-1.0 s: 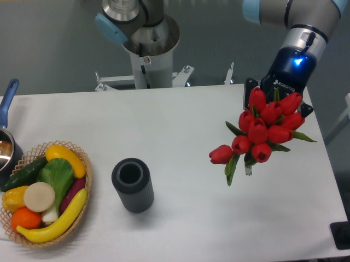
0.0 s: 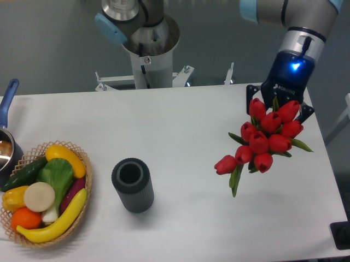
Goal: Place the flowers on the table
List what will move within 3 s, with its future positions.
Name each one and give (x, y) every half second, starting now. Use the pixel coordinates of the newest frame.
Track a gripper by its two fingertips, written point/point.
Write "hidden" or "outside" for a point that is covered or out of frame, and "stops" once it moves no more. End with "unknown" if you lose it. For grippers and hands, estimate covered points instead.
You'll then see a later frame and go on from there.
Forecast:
red tulip bouquet: (263, 139) (255, 147) (247, 154) (240, 160) (231, 171) (228, 185) (236, 198)
gripper: (271, 145)/(252, 138) (261, 151)/(243, 145) (261, 146)/(244, 141) (256, 148)/(242, 143) (245, 164)/(232, 158) (245, 171)/(222, 159) (263, 165)/(233, 152)

